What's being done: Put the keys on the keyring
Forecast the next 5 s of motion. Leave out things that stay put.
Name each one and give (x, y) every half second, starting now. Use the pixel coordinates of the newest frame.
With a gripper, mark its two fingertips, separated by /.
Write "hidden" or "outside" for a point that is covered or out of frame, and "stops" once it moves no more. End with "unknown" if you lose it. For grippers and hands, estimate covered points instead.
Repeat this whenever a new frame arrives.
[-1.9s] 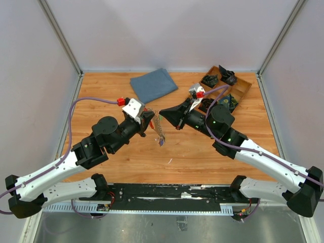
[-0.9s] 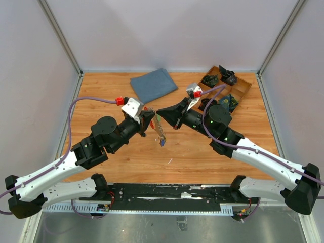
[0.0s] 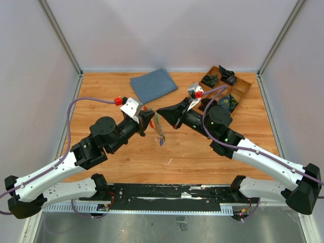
keyring holder with red handle and tagged keys: (155, 125) (155, 125) (155, 126) (156, 126) (156, 127) (156, 127) (154, 126) (154, 127) (155, 127) (155, 127) (157, 135)
key with green tag: (157, 116) (157, 116) (158, 117) (158, 119) (159, 119) (158, 119) (156, 120) (157, 120) (159, 120) (162, 122) (177, 141)
robot's left gripper: (154, 112)/(154, 112) (154, 112)/(154, 112) (154, 112)/(154, 112) (154, 113)/(154, 113) (154, 113)/(154, 113) (154, 113)/(154, 113) (154, 113)/(154, 113) (154, 113)/(154, 113) (154, 113)/(154, 113) (154, 113)/(154, 113) (157, 120)/(157, 120)
robot's right gripper: (158, 110)/(158, 110) (158, 109)/(159, 109) (159, 111)/(159, 111) (159, 112)/(159, 112) (157, 113)/(157, 113) (159, 112)/(159, 112) (156, 113)/(156, 113) (157, 113)/(157, 113) (159, 114)/(159, 114) (161, 116)/(162, 116) (179, 134)/(180, 134)

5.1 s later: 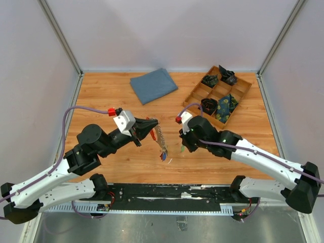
keyring holder with red handle and tagged keys: (158, 137) (160, 138) (165, 142) (166, 145) (167, 145) (167, 146) (167, 148) (169, 145) (171, 141) (174, 136) (177, 135)
key with green tag: (182, 148) (184, 155) (184, 157) stops
robot's left gripper: (158, 121)/(158, 121) (161, 125)/(161, 125) (165, 132)/(165, 132) (167, 137)/(167, 137) (168, 138)/(168, 138) (168, 138)/(168, 138) (168, 138)/(168, 138) (168, 138)/(168, 138) (168, 138)/(168, 138) (165, 129)/(167, 137) (164, 125)/(167, 131)
robot's right gripper: (183, 143)/(183, 143) (181, 142)/(186, 138) (176, 136)/(178, 129) (169, 143)/(169, 135) (166, 142)/(166, 138) (166, 140)/(166, 140) (168, 142)/(168, 138) (167, 142)/(167, 139) (167, 140)/(167, 140) (176, 135)/(176, 135) (186, 134)/(186, 134)

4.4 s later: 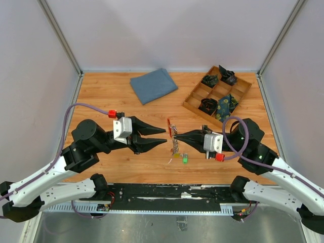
keyring holder with red handle and tagged keys: (173, 136) (177, 135) (181, 135) (185, 136) (197, 138) (209, 139) (217, 140) (223, 139) (228, 140) (225, 142) (223, 146)
robot's left gripper: (166, 131)/(167, 139) (164, 124)/(166, 131) (170, 127)/(173, 133) (173, 125)/(175, 131) (170, 127)/(173, 133) (170, 139)/(175, 144) (180, 145)/(187, 148) (185, 155)/(194, 154) (183, 156)/(190, 155) (184, 154)/(188, 153) (184, 153)/(186, 152)
robot's right gripper: (174, 136)/(174, 136) (185, 134)/(185, 134) (187, 131)/(187, 131) (188, 135)/(188, 135) (191, 136)/(191, 136) (209, 131)/(209, 131) (222, 131)/(222, 130) (232, 130)/(233, 130) (233, 133)/(233, 133) (230, 135)/(230, 135) (228, 137)/(228, 137)

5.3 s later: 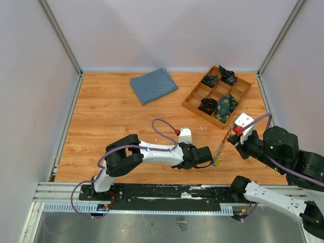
keyring holder with red handle and tagged keys: (223, 145) (216, 151) (203, 156) (179, 159) (172, 157) (168, 152) (168, 152) (169, 151) (170, 154) stops
key with green tag: hidden hidden (177, 144) (170, 145) (167, 146) stops
robot's left gripper: (183, 152)/(183, 152) (177, 145)/(177, 145) (177, 143)/(177, 143) (169, 142)/(169, 142) (166, 143)/(166, 143) stops
robot's right gripper: (227, 137)/(228, 137) (227, 142)/(227, 141) (204, 155)/(204, 154) (179, 155)/(179, 154) (173, 149)/(173, 149) (170, 147)/(170, 147) (170, 145)/(170, 145) stops

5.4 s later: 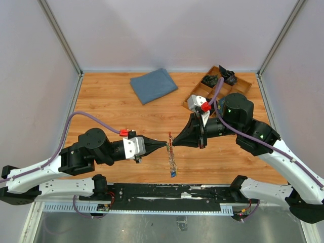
keyring holder with red handle and tagged keys: (172, 152) (170, 150) (171, 149) (171, 147) (172, 145) (172, 143) (171, 139) (172, 133) (174, 129) (175, 135) (176, 139)
key with green tag: (168, 147) (169, 146) (169, 145) (169, 144) (169, 142) (169, 139) (169, 135) (169, 128) (171, 122) (174, 126) (177, 133)
robot's left gripper: (167, 144)/(167, 144) (168, 145)/(168, 145) (168, 143)/(168, 143) (168, 142)/(168, 142) (168, 141)/(168, 141) (168, 138)/(168, 138) (168, 133)/(168, 133) (167, 130)/(168, 130) (165, 128)/(167, 131) (159, 120)/(164, 129) (170, 129)/(174, 138)
robot's right gripper: (172, 142)/(172, 142) (172, 140)/(172, 140) (173, 138)/(173, 138) (173, 135)/(174, 135) (174, 132)/(174, 132) (173, 129)/(173, 129) (173, 125)/(173, 125) (173, 122)/(174, 122) (175, 115)/(175, 115) (179, 120)/(179, 120) (180, 127)/(180, 127)

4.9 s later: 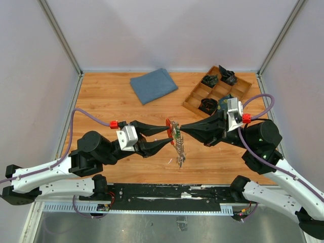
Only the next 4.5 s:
keyring holder with red handle and tagged keys: (176, 139) (175, 139) (177, 142) (176, 140) (177, 139) (175, 146) (177, 150) (177, 150) (176, 149) (174, 148)
robot's left gripper: (170, 128)/(173, 138) (173, 130)/(176, 138) (176, 133)/(177, 135) (177, 132)/(177, 132) (178, 134)/(178, 134) (177, 142)/(177, 142) stops
robot's right gripper: (181, 126)/(181, 126) (178, 129)/(178, 129) (178, 131)/(178, 130) (179, 134)/(179, 131) (191, 141)/(191, 133) (184, 147)/(184, 140) (178, 144)/(179, 139) (178, 145)/(178, 141) stops

